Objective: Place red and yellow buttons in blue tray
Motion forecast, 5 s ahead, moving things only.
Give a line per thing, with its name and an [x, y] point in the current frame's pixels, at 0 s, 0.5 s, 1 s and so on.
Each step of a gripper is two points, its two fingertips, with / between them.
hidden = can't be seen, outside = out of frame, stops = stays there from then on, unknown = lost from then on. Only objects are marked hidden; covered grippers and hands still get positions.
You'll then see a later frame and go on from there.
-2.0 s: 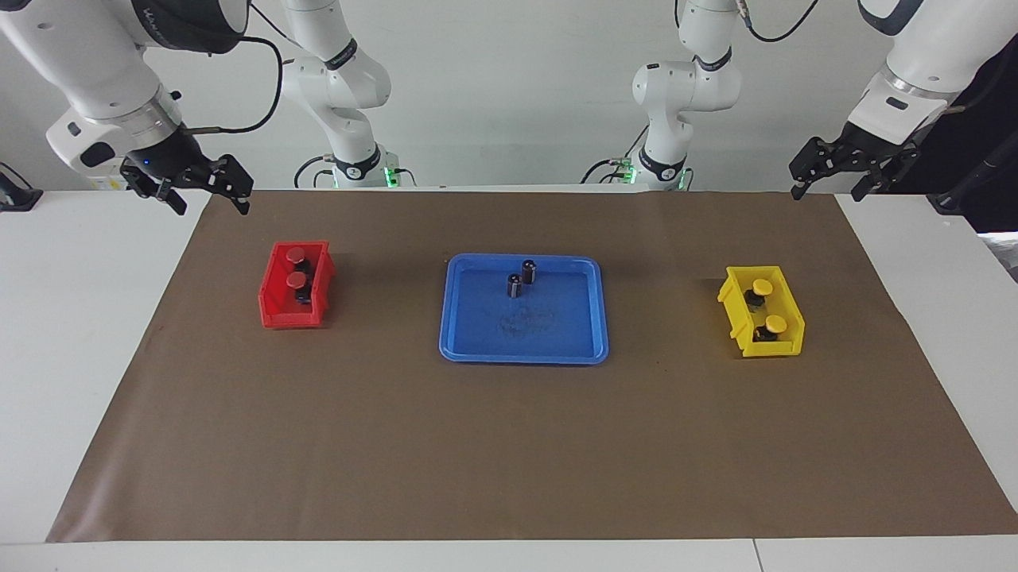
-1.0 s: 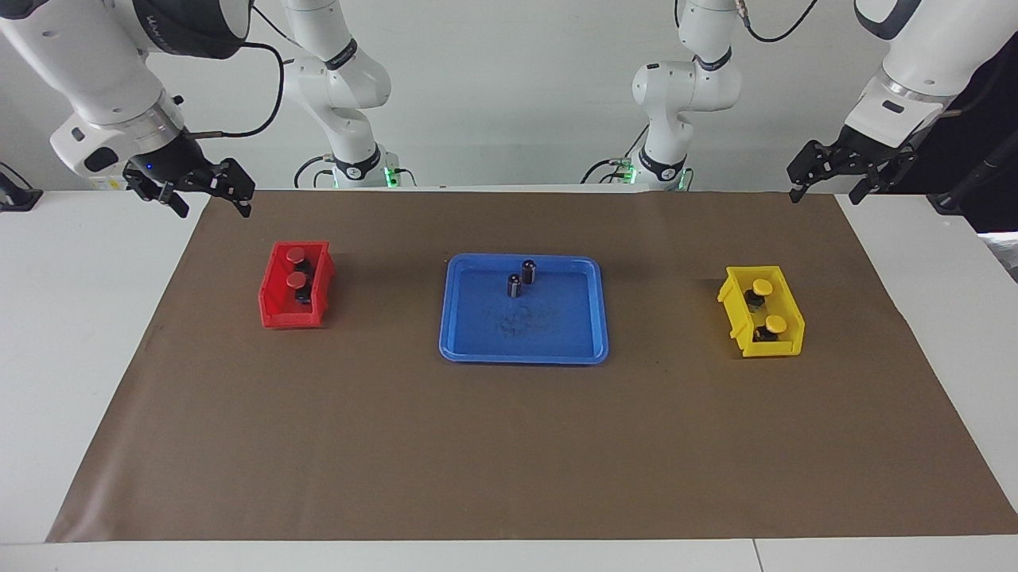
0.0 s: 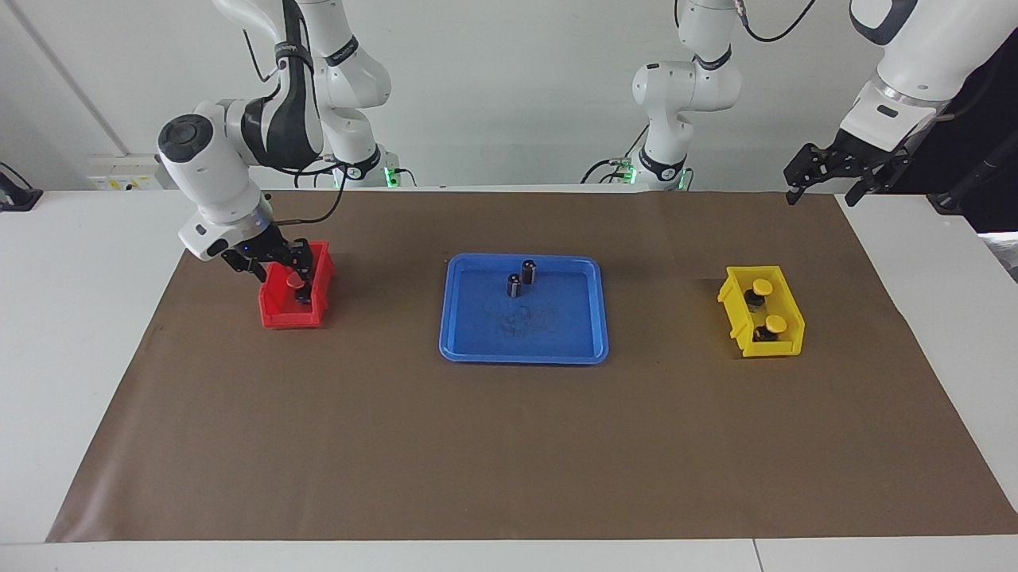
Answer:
red push button: [299, 286] [299, 286] [299, 286] [299, 286] [299, 286] [296, 284] [283, 276] [363, 281] [488, 297] [511, 311] [513, 316]
robot's left gripper: [795, 200]/[850, 201] [791, 203]/[846, 204] [791, 202]/[846, 203] [791, 202]/[846, 203] [792, 203]/[847, 204] [794, 206]/[848, 206] [792, 206]/[846, 206] [791, 207]/[846, 207] [794, 244]/[845, 242] [790, 289]/[836, 287] [780, 319]/[815, 317]
robot's right gripper: [265, 279]/[303, 277] [274, 282]/[306, 281] [276, 283]/[307, 282] [277, 283]/[308, 282] [280, 286]/[309, 285] [286, 286]/[305, 286] [269, 276]/[289, 274] [340, 273]/[363, 272] [491, 295]/[512, 295] [502, 313]/[521, 314] [502, 315]/[524, 315]

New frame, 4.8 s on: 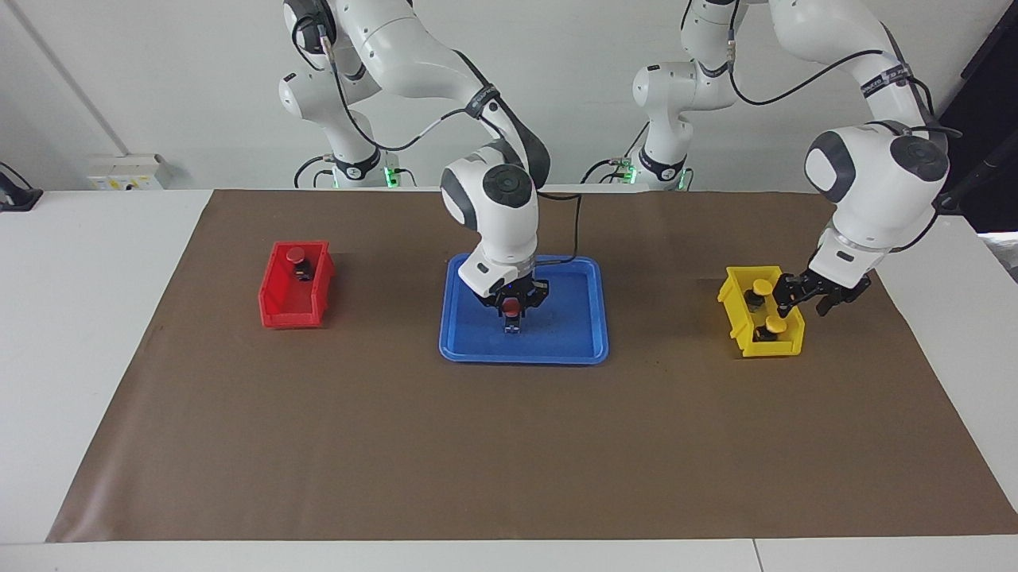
red push button: [299, 262] [299, 262] [299, 262] [299, 262] [299, 262] [299, 262] [299, 262] [299, 262] [299, 262] [297, 261] [350, 273]
yellow push button: [770, 329] [770, 329] [770, 329] [770, 329] [783, 318] [739, 300] [603, 299] [564, 316] [556, 322] stops
robot's left gripper: [784, 313]/[822, 311] [770, 323]/[804, 321] [764, 330]/[797, 328] [761, 330]/[787, 328] [775, 327]/[794, 326] [728, 300]/[749, 296] [589, 297]/[608, 293] [555, 317]/[573, 314] [546, 325]/[563, 323] [542, 324]/[565, 321] [569, 303]/[614, 296]
robot's right gripper: [501, 314]/[521, 315] [487, 316]/[519, 317] [340, 272]/[375, 268] [266, 249]/[298, 242] [277, 257]/[306, 250] [281, 263]/[309, 256] [284, 265]/[311, 258] [285, 265]/[311, 258] [287, 264]/[310, 259] [289, 264]/[307, 259] [276, 257]/[296, 252]

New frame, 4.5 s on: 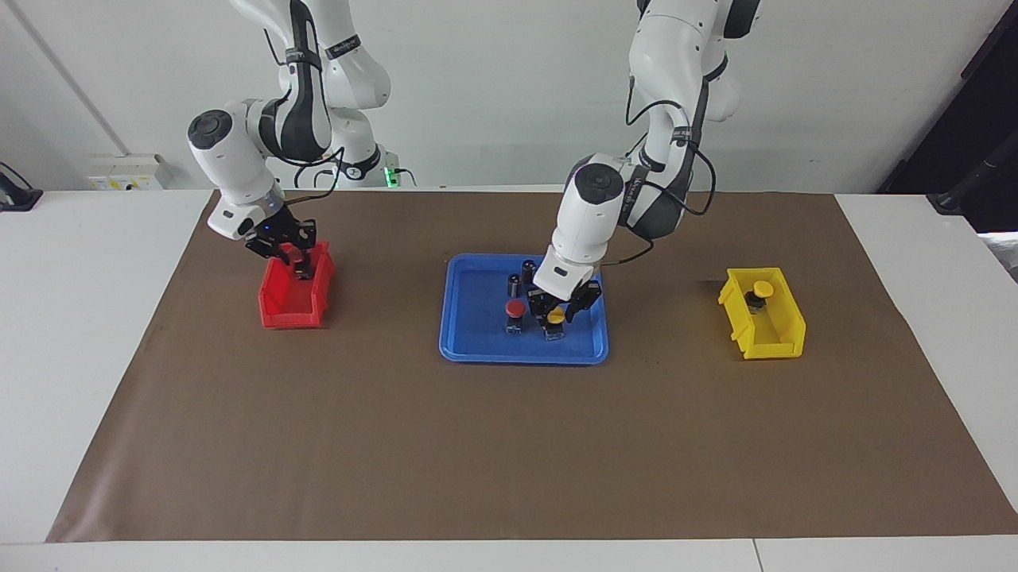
red push button: [297, 261] [350, 273] [403, 285] [456, 297] [465, 311] stops
robot's left gripper: [542, 324]/[565, 321] [570, 302]/[615, 296] [706, 256]/[756, 258] [773, 217]/[828, 222] [786, 216]/[841, 222] [786, 216]/[841, 222] [794, 225]/[849, 230] [783, 283]/[831, 285] [758, 298]/[791, 299] [751, 292]/[780, 293] [752, 287]/[778, 288]
robot's right gripper: [289, 263]/[307, 259] [276, 257]/[295, 252] [330, 253]/[352, 250] [449, 300]/[471, 297] [459, 313]/[479, 310] [457, 318]/[476, 315] [447, 319]/[486, 313] [335, 294]/[388, 296] [231, 235]/[288, 239] [169, 198]/[228, 202] [176, 203]/[233, 206]

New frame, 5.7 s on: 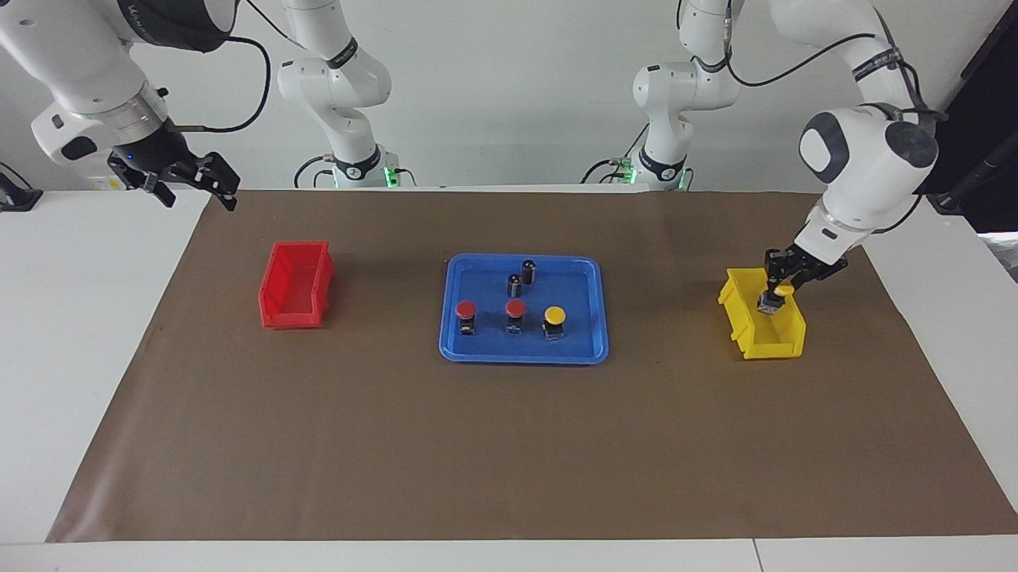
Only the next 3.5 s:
yellow push button: [775, 297] [727, 287] [610, 311] [589, 318] stops
robot's left gripper: [773, 287]/[793, 288] [689, 272]/[710, 270] [599, 305]/[618, 303] [582, 310]/[600, 308] [576, 314]/[595, 312] [567, 315]/[603, 311] [594, 305]/[638, 300] [692, 285]/[740, 282]

